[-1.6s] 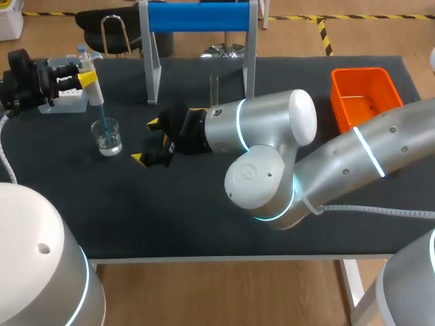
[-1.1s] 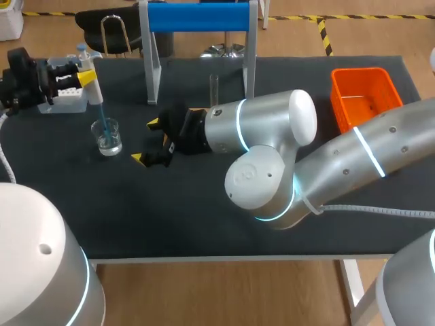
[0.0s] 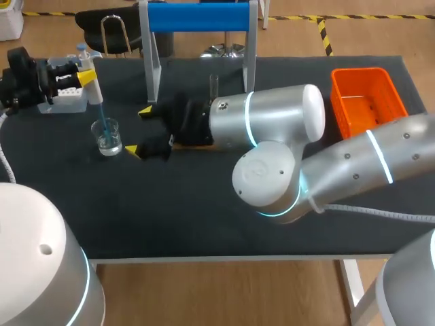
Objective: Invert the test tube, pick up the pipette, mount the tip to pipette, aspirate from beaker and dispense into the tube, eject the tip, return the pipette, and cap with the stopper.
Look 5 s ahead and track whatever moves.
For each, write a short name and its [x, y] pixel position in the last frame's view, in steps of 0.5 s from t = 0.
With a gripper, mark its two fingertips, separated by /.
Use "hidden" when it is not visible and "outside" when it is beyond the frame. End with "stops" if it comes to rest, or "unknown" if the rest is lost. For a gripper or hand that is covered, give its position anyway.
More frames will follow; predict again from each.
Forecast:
robot's right gripper: [126, 149]/[137, 119] [130, 123]/[140, 91] [127, 96]/[130, 76] [109, 60]/[109, 59] [90, 44]/[90, 44] [75, 38]/[75, 38] [70, 36]/[70, 36] [67, 39]/[67, 39] [67, 42]/[67, 42] [67, 45]/[67, 45] [69, 51]/[69, 51]

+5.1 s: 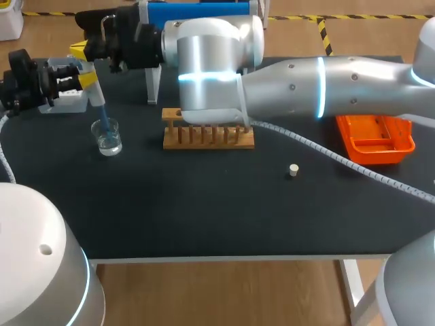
robot's right gripper: [69, 52]/[69, 51] [69, 53]/[70, 53] [70, 52]/[70, 52] [66, 38]/[70, 29] [83, 38]/[93, 12] [131, 46]/[140, 18] [176, 55]/[181, 26] [212, 68]/[214, 42] [222, 89]/[221, 64] [217, 100]/[218, 75] [208, 104]/[209, 79]

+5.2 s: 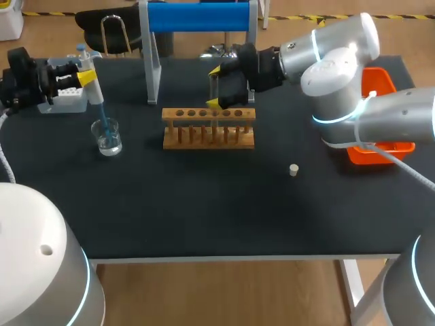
white pipette with blue tip: [92, 81] [92, 81] [92, 81] [92, 81] [92, 80] [91, 77] [91, 72] [97, 56] [108, 39] [115, 35] [118, 34]
robot's left gripper: [93, 65]/[94, 70] [93, 65]/[94, 70] [93, 65]/[94, 70] [93, 65]/[94, 70] [93, 65]/[94, 70] [93, 64]/[95, 70] [92, 55]/[94, 61] [95, 40]/[97, 47] [114, 19]/[115, 26] [119, 15]/[120, 22] [119, 15]/[120, 23]

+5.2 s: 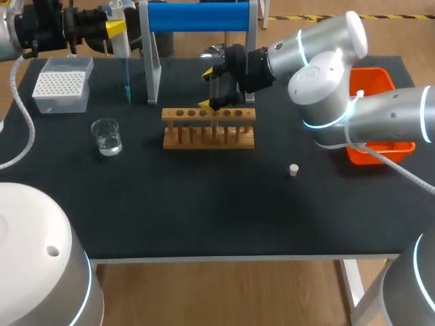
white pipette with blue tip: [120, 34] [142, 14] [168, 2] [189, 0] [196, 0] [196, 0] [196, 0] [196, 0] [205, 0] [211, 0] [210, 0]
robot's left gripper: [124, 14]/[125, 22] outside/[150, 2] outside outside outside outside outside outside outside outside outside

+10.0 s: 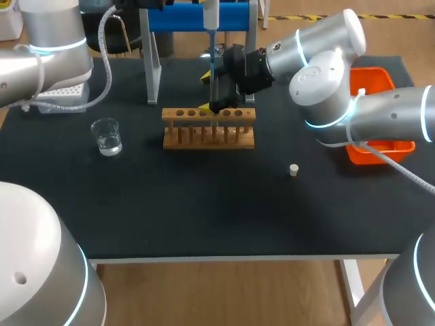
white pipette with blue tip: [211, 7] [211, 9] [212, 13] [213, 15] [213, 16] [214, 18] [214, 19] [214, 21] [215, 23] stops
robot's left gripper: outside outside outside outside outside/[221, 0] outside/[221, 3] outside/[222, 5] [223, 0]/[222, 7] [224, 3]/[222, 10] [224, 5]/[223, 12] [224, 7]/[222, 14]

